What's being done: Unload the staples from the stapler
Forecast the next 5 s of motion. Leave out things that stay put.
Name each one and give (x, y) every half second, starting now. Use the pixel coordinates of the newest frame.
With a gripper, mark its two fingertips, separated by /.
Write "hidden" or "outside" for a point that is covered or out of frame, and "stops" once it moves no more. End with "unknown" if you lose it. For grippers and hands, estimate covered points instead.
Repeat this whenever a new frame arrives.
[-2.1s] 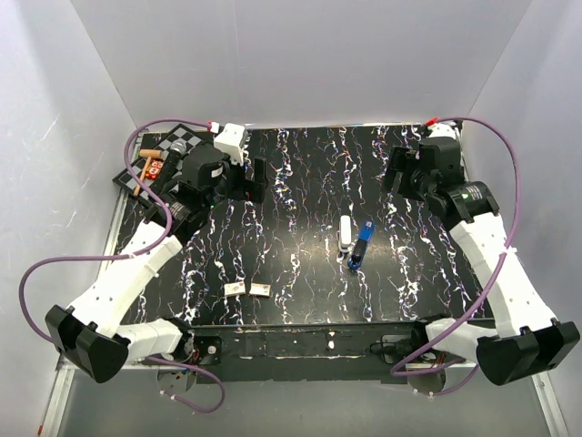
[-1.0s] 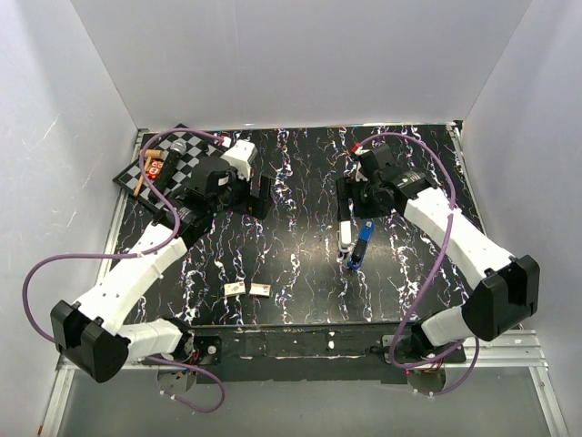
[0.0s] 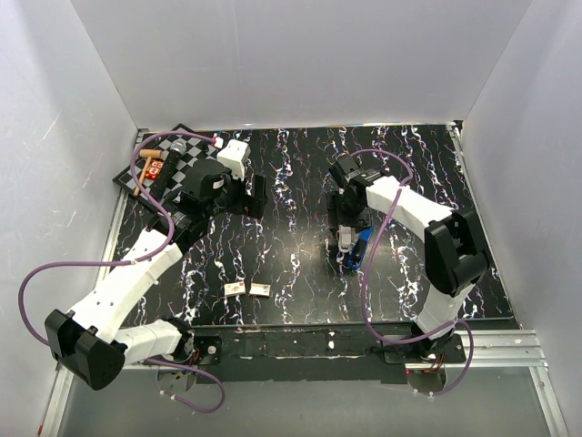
white stapler: (345, 234) (345, 234) (343, 229) (336, 224) (296, 229) (278, 228) (275, 232) stops
robot's left gripper: (237, 189)/(268, 198) (237, 189)/(268, 198) (237, 189)/(268, 198) (234, 188)/(265, 198) (243, 190)/(272, 203) (249, 190)/(274, 210) stops
robot's right gripper: (334, 232)/(356, 231) (335, 235)/(353, 234) (342, 234)/(351, 234) (334, 224)/(343, 221) (294, 224)/(299, 217) (283, 228)/(286, 220) (277, 236)/(279, 229) (275, 238)/(279, 226) (285, 212)/(296, 197) (339, 214)/(367, 212) (350, 233)/(376, 242)

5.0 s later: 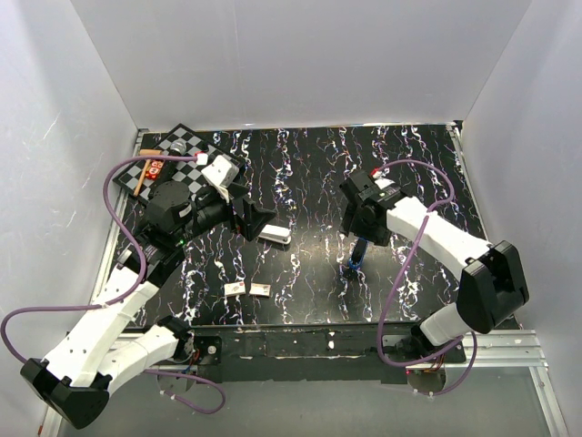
blue and black stapler: (360, 246) (360, 246) (360, 246) (360, 246) (340, 230) (319, 213) (290, 203) (285, 207) stops
robot's right gripper: (350, 233)/(376, 241) (350, 238)/(373, 250) (352, 244)/(370, 253) (356, 247)/(365, 251) (347, 226)/(357, 227) (325, 212)/(332, 207) (299, 207)/(303, 199) (293, 209)/(297, 202) (293, 212)/(296, 204) (286, 200)/(296, 177) (314, 179)/(341, 162)

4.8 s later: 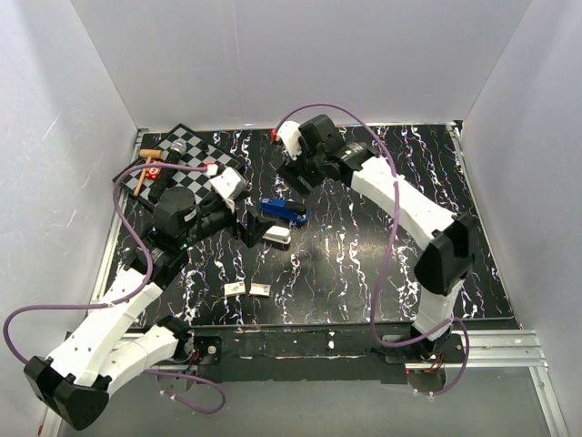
blue and black stapler: (284, 210) (284, 210) (284, 210) (284, 210) (284, 210) (284, 210) (284, 208) (288, 188) (289, 204) (294, 238) (302, 269)
robot's left gripper: (254, 195)/(276, 220) (278, 187)/(292, 218) (297, 186)/(301, 215) (297, 187)/(298, 215) (299, 194)/(299, 218) (300, 201)/(299, 215) (300, 205)/(300, 211) (294, 183)/(295, 189) (293, 177)/(295, 184) (299, 230)/(303, 236) (310, 255)/(314, 261)
robot's right gripper: (296, 189)/(315, 165) (341, 214)/(372, 205) (343, 240)/(371, 231) (337, 245)/(363, 235) (333, 246)/(357, 236) (331, 246)/(356, 236) (331, 247)/(355, 238) (336, 246)/(359, 236) (341, 233)/(365, 221) (346, 243)/(370, 230) (350, 250)/(373, 238)

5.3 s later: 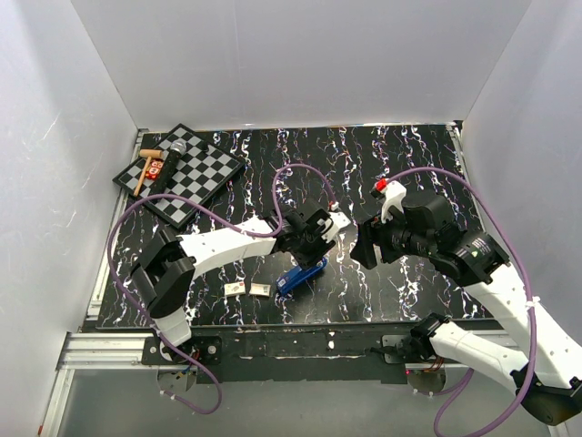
robot's left gripper: (311, 259)/(315, 265) (316, 258)/(323, 267) (312, 247)/(330, 271) (300, 220)/(325, 242) (305, 236)/(328, 258) (306, 245)/(327, 266) (308, 253)/(325, 271) (309, 258)/(322, 272) (315, 261)/(319, 266) (320, 258)/(323, 264) (319, 273)/(321, 280)

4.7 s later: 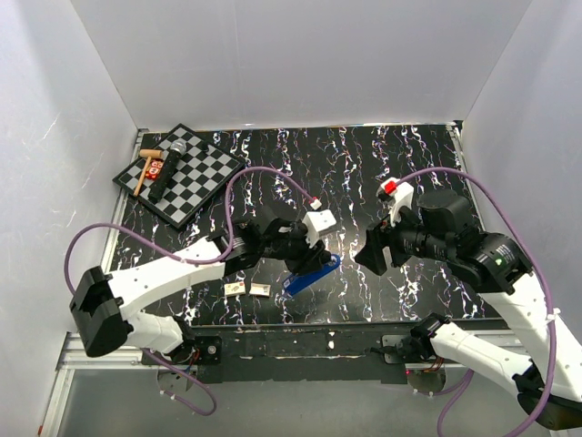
blue and black stapler: (310, 273) (311, 287) (311, 295) (311, 296) (309, 297) (310, 296) (311, 293) (312, 288) (311, 276) (310, 268) (308, 265)
robot's left gripper: (319, 261)/(323, 267) (319, 278)/(320, 285) (321, 281)/(321, 288) (322, 282)/(322, 290) (319, 281)/(318, 289) (311, 276)/(311, 285) (315, 275)/(315, 283) (316, 270)/(316, 278) (316, 260)/(318, 268) (313, 249)/(317, 256) (312, 245)/(316, 252)
robot's right gripper: (355, 258)/(375, 241) (345, 275)/(354, 256) (334, 286)/(339, 265) (327, 290)/(329, 271) (325, 286)/(325, 284) (333, 298)/(333, 294) (334, 294)/(335, 286) (342, 288)/(345, 273) (340, 256)/(341, 255) (329, 238)/(329, 238) (320, 242)/(320, 242)

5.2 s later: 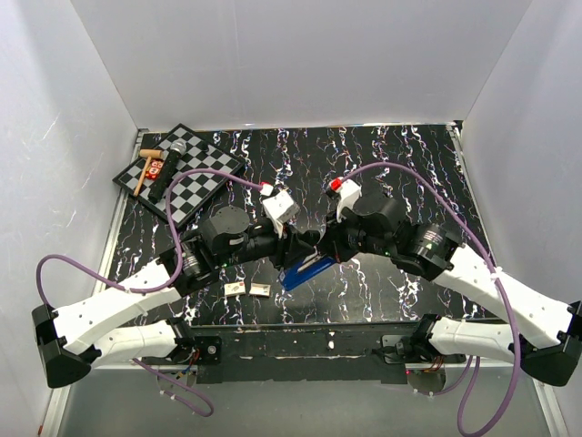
blue and black stapler: (307, 265) (297, 260) (289, 254) (289, 252) (291, 248) (292, 244) (293, 239) (290, 227) (285, 224) stops
robot's left gripper: (310, 242)/(315, 248) (299, 227)/(304, 232) (289, 213)/(295, 217) (293, 203)/(300, 206) (298, 194)/(306, 197) (305, 182)/(313, 184) (306, 180)/(314, 182) (289, 177)/(297, 180) (284, 179)/(292, 181) (282, 178)/(290, 181) (276, 184)/(283, 186)
robot's right gripper: (318, 246)/(318, 246) (312, 252)/(312, 252) (299, 259)/(299, 259) (293, 255)/(293, 255) (290, 248)/(290, 248) (289, 248)/(289, 248) (293, 249)/(293, 249) (313, 241)/(313, 241) (323, 253)/(323, 253) (301, 269)/(301, 269) (301, 254)/(301, 254)

